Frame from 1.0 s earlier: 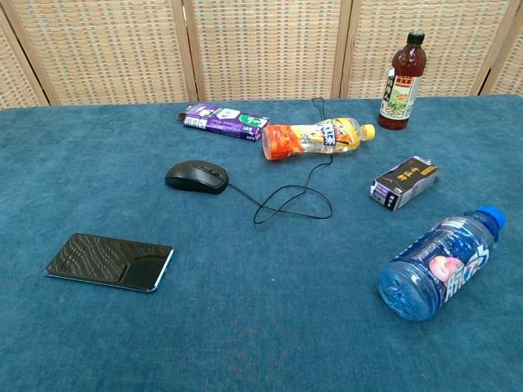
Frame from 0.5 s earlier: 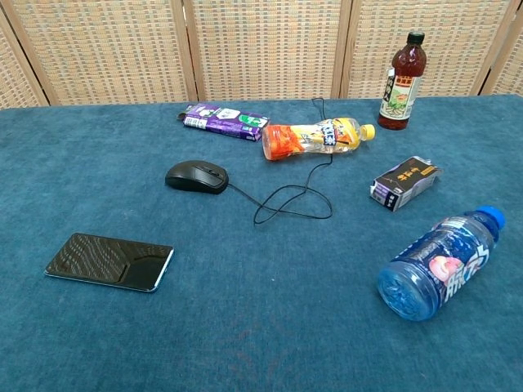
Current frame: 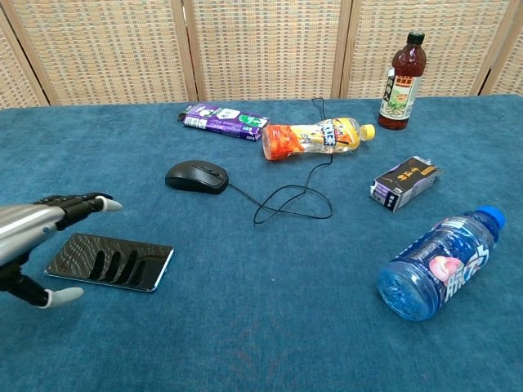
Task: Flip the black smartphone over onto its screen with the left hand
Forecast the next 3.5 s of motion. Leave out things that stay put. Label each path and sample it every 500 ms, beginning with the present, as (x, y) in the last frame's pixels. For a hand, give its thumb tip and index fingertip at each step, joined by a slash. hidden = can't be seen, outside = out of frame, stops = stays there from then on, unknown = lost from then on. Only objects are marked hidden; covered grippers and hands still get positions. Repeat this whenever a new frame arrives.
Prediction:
black smartphone with light blue back: (110, 261) (110, 261) (111, 261) (112, 256) (114, 238) (125, 213) (144, 210) (144, 210)
left robot hand: (82, 292)/(121, 207) (99, 291)/(133, 222) (106, 288)/(137, 230) (109, 280)/(136, 236) (109, 249)/(130, 226) (114, 203)/(133, 189) (112, 188)/(135, 141) (85, 186)/(110, 103)

